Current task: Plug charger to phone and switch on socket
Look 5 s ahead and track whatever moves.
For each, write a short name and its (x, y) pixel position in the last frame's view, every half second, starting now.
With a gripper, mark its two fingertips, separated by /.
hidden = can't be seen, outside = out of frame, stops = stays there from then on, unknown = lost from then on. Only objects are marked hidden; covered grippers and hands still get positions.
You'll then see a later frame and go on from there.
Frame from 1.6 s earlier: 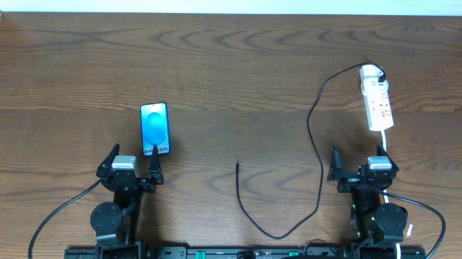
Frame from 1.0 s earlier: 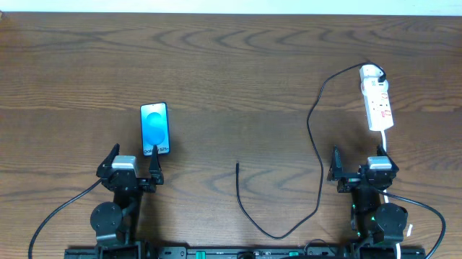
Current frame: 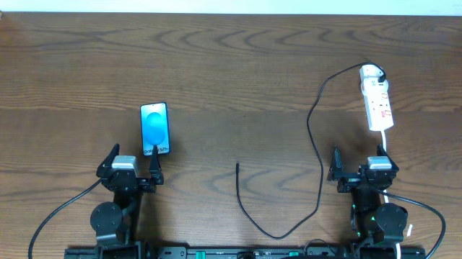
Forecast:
robot's left gripper: (120, 146)/(155, 148) (120, 146)/(155, 148) (120, 146)/(155, 148) (120, 146)/(155, 148) (120, 146)/(155, 148) (120, 146)/(155, 148) (120, 146)/(155, 148) (120, 146)/(155, 148) (123, 146)/(158, 149) (123, 132)/(157, 135) (132, 120)/(163, 123)

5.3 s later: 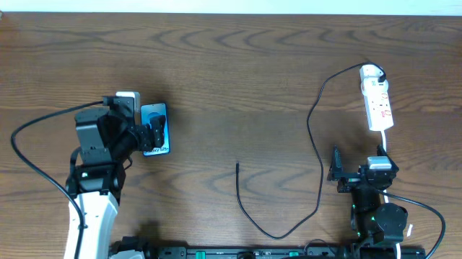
robot's left gripper: (133, 115)/(163, 118) (131, 117)/(162, 119) (131, 116)/(162, 117) (136, 107)/(167, 109) (133, 99)/(165, 101) (136, 109)/(167, 110) (144, 110)/(158, 111) (135, 111)/(170, 112) (141, 120)/(174, 121) (139, 131)/(171, 130) (138, 128)/(170, 124)

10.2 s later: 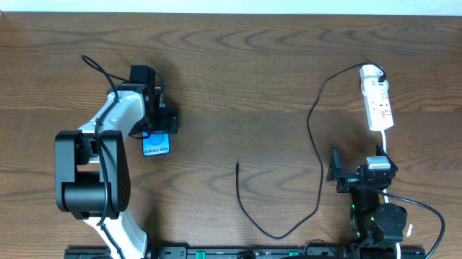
blue-screen smartphone: (154, 129) (154, 129) (155, 129) (157, 130) (157, 130) (157, 130) (157, 130) (155, 135) (157, 125) (175, 109) (199, 91)
robot's left gripper: (141, 130)/(172, 130) (141, 130)/(172, 130) (143, 131)/(171, 130) (144, 131)/(170, 131) (145, 131)/(169, 131) (146, 130)/(169, 131) (146, 130)/(169, 131) (144, 135)/(168, 135) (142, 124)/(166, 124) (182, 109)/(201, 103) (208, 90)/(215, 75)

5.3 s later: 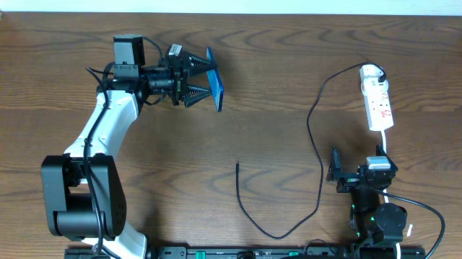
blue-screen smartphone: (214, 79) (215, 73) (215, 69) (216, 70) (216, 70) (216, 70) (216, 70) (216, 70) (215, 69) (215, 68) (213, 65)
robot's left gripper: (213, 87)/(215, 66) (215, 79)/(214, 53) (215, 80)/(213, 51) (216, 80)/(213, 51) (216, 80)/(213, 51) (216, 80)/(213, 51) (216, 80)/(213, 51) (215, 80)/(213, 51) (215, 79)/(214, 51) (215, 78)/(214, 52) (213, 75)/(213, 51)

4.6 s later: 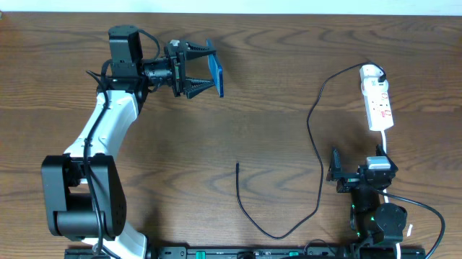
blue-screen smartphone: (215, 68) (213, 65) (210, 61) (206, 57) (204, 56) (202, 54) stops
robot's left gripper: (214, 78)/(214, 52) (212, 74)/(213, 50) (208, 69)/(210, 47) (203, 65)/(205, 43) (202, 65)/(205, 43) (199, 63)/(203, 41) stops
robot's right gripper: (334, 147)/(376, 145) (334, 147)/(376, 145) (334, 147)/(376, 145) (334, 147)/(376, 145) (334, 147)/(376, 145) (334, 147)/(376, 145) (336, 146)/(378, 144) (327, 146)/(369, 139) (315, 124)/(355, 106) (288, 88)/(310, 70) (263, 93)/(274, 72)

